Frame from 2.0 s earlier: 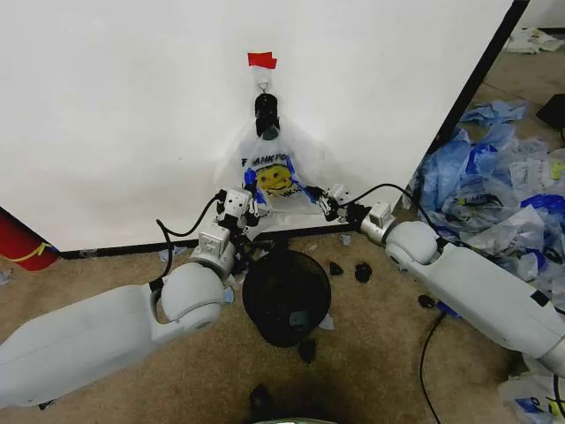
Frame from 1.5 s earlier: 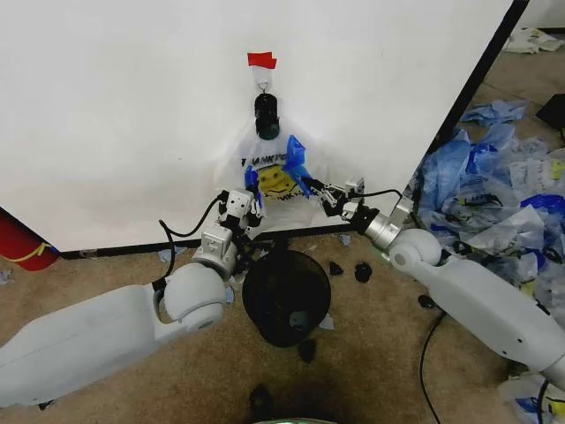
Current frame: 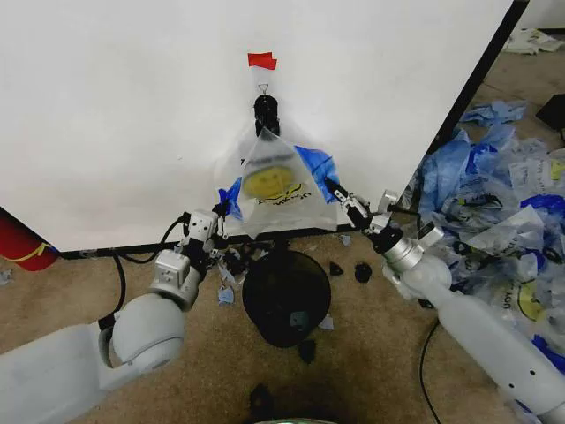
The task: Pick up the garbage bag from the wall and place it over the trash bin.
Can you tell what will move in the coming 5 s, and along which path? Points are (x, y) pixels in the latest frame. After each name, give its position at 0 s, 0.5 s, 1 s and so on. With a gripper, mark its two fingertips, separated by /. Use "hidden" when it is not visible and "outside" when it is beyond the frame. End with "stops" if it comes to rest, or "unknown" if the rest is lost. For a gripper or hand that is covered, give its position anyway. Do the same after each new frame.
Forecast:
translucent smiley bag with blue handles: (281, 187) (272, 207) (272, 190) (271, 200) (270, 210) (267, 220) (265, 227) (269, 233) (272, 236) (275, 238) (274, 250)
robot's left gripper: (226, 202)/(226, 203) (219, 212)/(219, 213) (200, 176)/(200, 176) (156, 191)/(156, 191) (178, 196)/(178, 196) (187, 211)/(187, 211) (188, 192)/(188, 192) (211, 218)/(211, 218) (215, 216)/(216, 216) (209, 205)/(209, 205) (213, 219)/(214, 219)
robot's right gripper: (329, 181)/(329, 181) (329, 197)/(329, 197) (341, 183)/(341, 183) (345, 192)/(345, 192) (328, 207)/(328, 207) (322, 216)/(322, 216) (314, 220)/(314, 220) (309, 241)/(309, 241) (313, 248)/(313, 248) (318, 249)/(318, 249) (311, 257)/(311, 257)

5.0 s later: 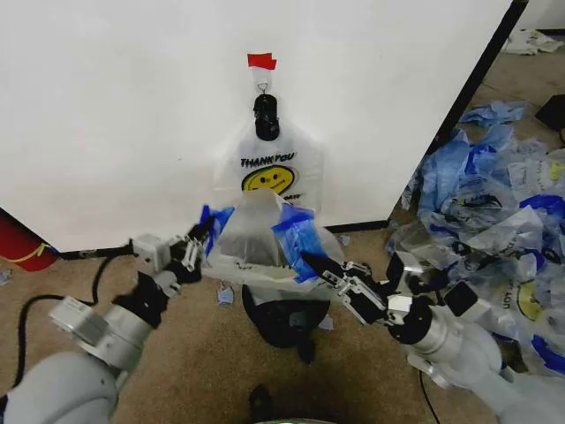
translucent smiley bag with blue handles: (274, 250) (284, 275) (287, 267) (288, 278) (289, 289) (291, 295) (294, 299) (296, 304) (297, 313) (296, 316) (295, 317)
robot's left gripper: (213, 219)/(214, 219) (245, 227)/(245, 227) (251, 242)/(251, 242) (244, 255)/(244, 255) (245, 270)/(245, 270) (246, 280)/(246, 280) (237, 279)/(238, 279) (238, 289)/(238, 289) (237, 300)/(237, 300) (235, 306)/(235, 306) (230, 318)/(230, 318)
robot's right gripper: (311, 257)/(311, 257) (308, 243)/(308, 243) (312, 235)/(312, 235) (327, 260)/(327, 260) (334, 286)/(334, 286) (344, 302)/(344, 302) (350, 308)/(350, 308) (357, 322)/(357, 322) (355, 330)/(355, 330) (355, 326)/(355, 326) (352, 329)/(352, 329)

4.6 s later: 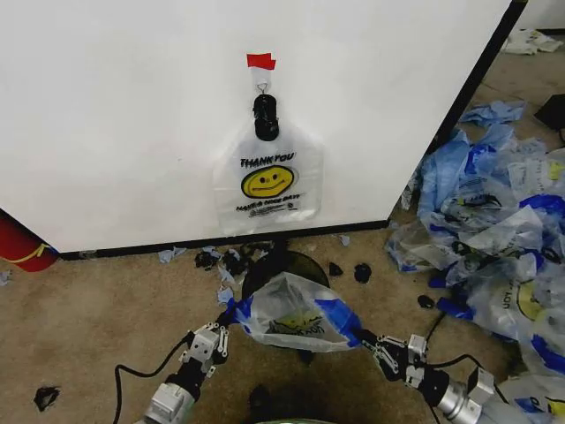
robot's left gripper: (233, 307)/(233, 307) (231, 319)/(231, 319) (235, 318)/(235, 318) (234, 318)/(234, 318) (218, 309)/(218, 310) (219, 328)/(219, 328) (217, 328)/(217, 328) (224, 311)/(224, 311) (229, 312)/(229, 312) (232, 318)/(232, 318) (232, 317)/(232, 317)
robot's right gripper: (355, 328)/(355, 328) (351, 327)/(351, 327) (349, 325)/(349, 325) (351, 325)/(350, 325) (349, 323)/(349, 323) (347, 325)/(347, 325) (344, 330)/(344, 330) (347, 317)/(347, 317) (344, 306)/(344, 307) (334, 305)/(334, 305) (337, 297)/(337, 297)

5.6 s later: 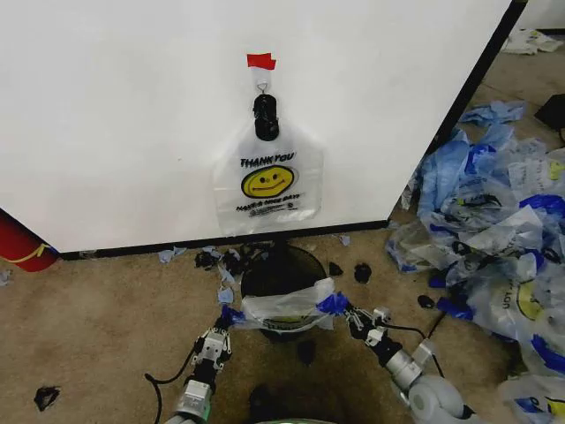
translucent smiley bag with blue handles: (286, 309) (286, 309) (286, 310) (286, 310) (287, 311) (286, 310) (286, 310) (286, 310) (288, 314) (290, 317) (292, 320)
robot's left gripper: (226, 313)/(227, 314) (213, 306)/(235, 312) (193, 302)/(230, 311) (183, 256)/(223, 265) (223, 224)/(258, 240) (266, 226)/(295, 248) (276, 229)/(299, 253) (275, 239)/(285, 251) (276, 250)/(276, 251) (274, 264)/(274, 264) (271, 267)/(271, 267)
robot's right gripper: (337, 296)/(337, 296) (356, 292)/(343, 298) (372, 290)/(353, 313) (396, 239)/(374, 256) (439, 219)/(407, 234) (479, 245)/(442, 258) (476, 252)/(438, 266) (467, 257)/(431, 272) (460, 259)/(424, 276) (450, 262)/(416, 278) (446, 260)/(412, 276)

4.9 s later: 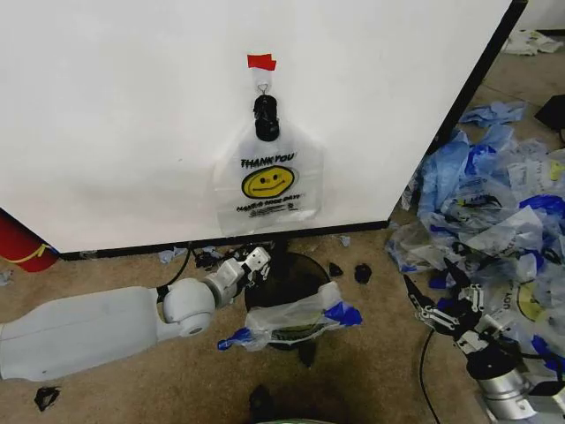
translucent smiley bag with blue handles: (291, 320) (295, 319) (299, 319) (301, 318) (298, 316) (295, 314) (294, 309) (292, 305) (288, 300) (283, 302) (280, 312)
black mesh trash bin: (288, 299) (290, 299) (293, 299) (294, 298) (290, 298) (286, 296) (285, 289) (280, 287) (271, 290) (262, 296) (258, 306)
robot's left gripper: (272, 265)/(272, 265) (267, 259)/(276, 270) (263, 254)/(281, 275) (270, 247)/(290, 266) (259, 251)/(276, 267) (266, 261)/(271, 267) (268, 262)/(269, 263) (258, 259)/(258, 259) (233, 287)/(234, 287) (223, 282)/(224, 282) (220, 297)/(220, 297)
robot's right gripper: (445, 261)/(412, 277) (442, 263)/(409, 279) (439, 263)/(406, 279) (431, 264)/(399, 281) (431, 268)/(398, 285) (428, 270)/(396, 287) (426, 268)/(394, 285) (424, 262)/(393, 278) (425, 261)/(394, 277) (423, 262)/(392, 278) (422, 264)/(391, 281)

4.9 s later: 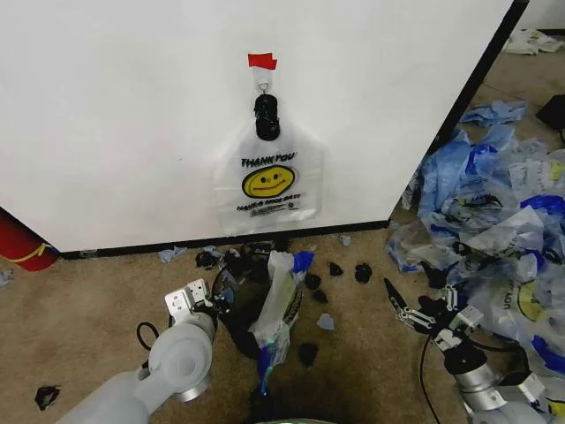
translucent smiley bag with blue handles: (280, 311) (282, 314) (283, 316) (284, 317) (284, 319) (284, 319) (284, 319) (284, 319) (292, 322) (301, 323) (308, 319)
black mesh trash bin: (257, 306) (260, 307) (262, 307) (263, 308) (264, 308) (264, 308) (264, 308) (264, 308) (272, 310) (282, 322) (286, 321)
robot's left gripper: (220, 295)/(220, 295) (225, 304)/(225, 304) (225, 306)/(238, 300) (193, 257)/(226, 246) (164, 257)/(200, 247) (162, 268)/(198, 259) (167, 275)/(203, 266) (168, 282)/(204, 273) (175, 288)/(210, 279) (182, 289)/(217, 281) (182, 286)/(217, 279)
robot's right gripper: (423, 263)/(392, 280) (423, 263)/(392, 280) (423, 261)/(393, 277) (389, 256)/(367, 251) (336, 292)/(308, 288) (327, 315)/(296, 315) (333, 314)/(302, 313) (330, 313)/(298, 312) (326, 315)/(306, 314) (323, 316)/(320, 316) (324, 310)/(323, 310)

